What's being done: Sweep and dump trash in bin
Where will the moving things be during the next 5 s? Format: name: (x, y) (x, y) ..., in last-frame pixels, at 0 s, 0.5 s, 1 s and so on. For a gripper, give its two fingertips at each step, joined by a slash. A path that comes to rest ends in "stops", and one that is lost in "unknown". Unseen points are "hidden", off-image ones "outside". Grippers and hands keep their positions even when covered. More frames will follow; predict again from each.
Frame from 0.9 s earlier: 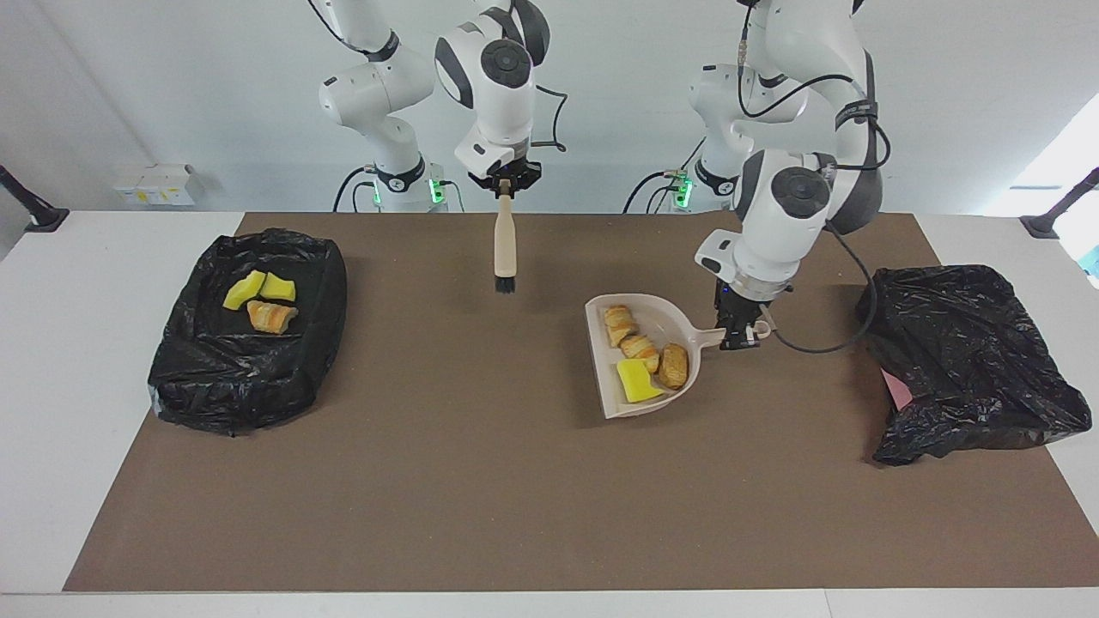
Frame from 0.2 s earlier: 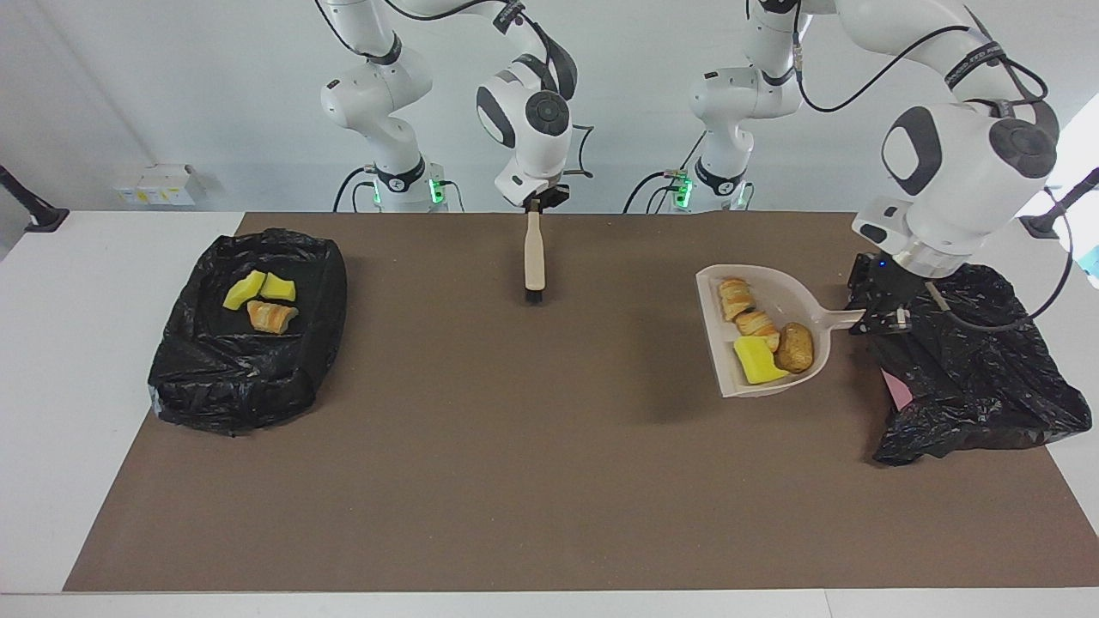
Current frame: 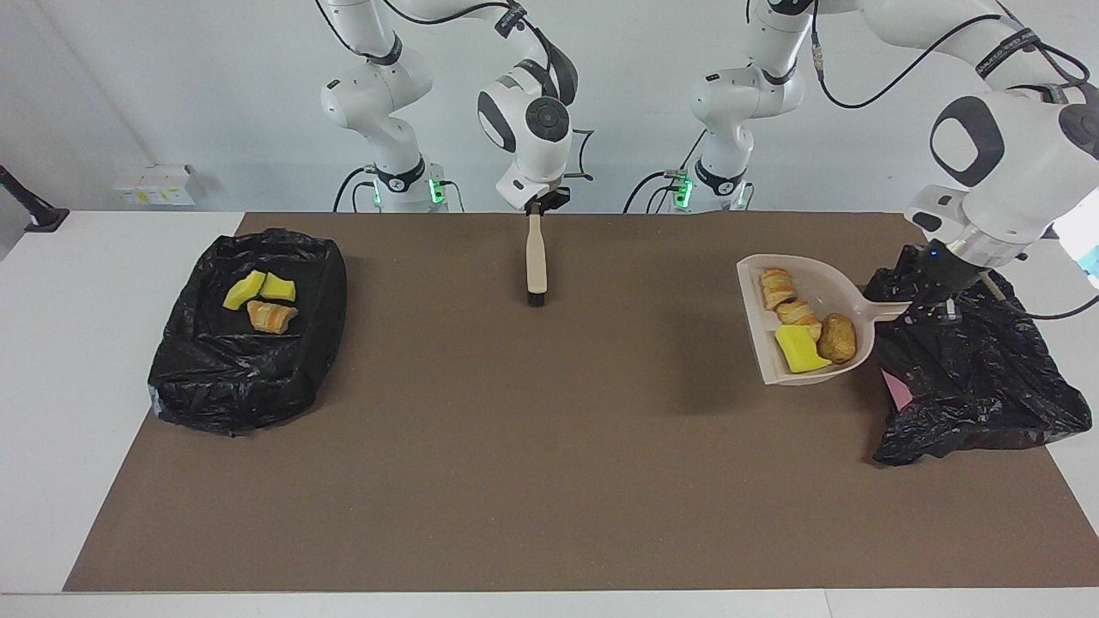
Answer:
beige dustpan: (809, 319) (920, 304) (996, 306) (1039, 312) (1051, 309) (1028, 309) (939, 321) (844, 341) (740, 358) (657, 367) (607, 372)
yellow and green sponge: (800, 348) (918, 335) (996, 338) (998, 367) (989, 407) stops
brown oval bread roll: (836, 338) (953, 317) (1032, 312) (1025, 336) (953, 351) (951, 354) hidden (951, 354) stops
golden pastry piece: (776, 287) (879, 277) (943, 284) (951, 307) (919, 316) (920, 318) hidden hidden (920, 318) stops
small striped croissant: (799, 316) (909, 302) (982, 307) (981, 328) (920, 354) (920, 354) hidden hidden (920, 354) stops
robot's left gripper: (896, 308)/(903, 323) (1002, 278)/(1013, 292) (1097, 259)/outside outside outside outside (1030, 260)/(1045, 275) (916, 279)/(931, 291) (774, 286)/(789, 295) (664, 294)/(680, 298) (604, 304)/(619, 307)
robot's right gripper: (528, 213)/(540, 213) (517, 220)/(558, 218) (501, 243)/(544, 238) (448, 272)/(498, 272) (365, 277)/(418, 286) (289, 245)/(346, 253) (215, 205)/(278, 211) (207, 190)/(269, 197) (242, 194)/(306, 199) (230, 207)/(292, 213) (234, 204)/(296, 210)

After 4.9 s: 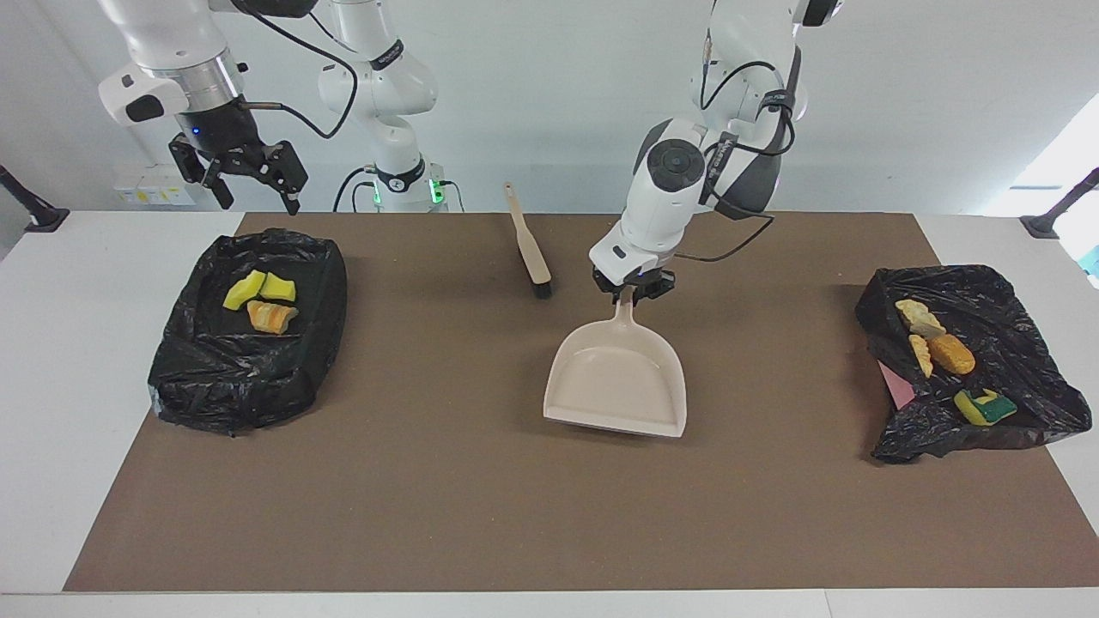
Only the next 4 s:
beige dustpan: (616, 371) (578, 375) (547, 377) stops
robot's left gripper: (616, 301)/(632, 303) (585, 308)/(600, 310) (549, 313)/(567, 317) (574, 327)/(622, 331) (672, 344)/(722, 343) (783, 341)/(836, 345) (826, 306)/(883, 308) (844, 271)/(903, 273) (852, 253)/(913, 255)

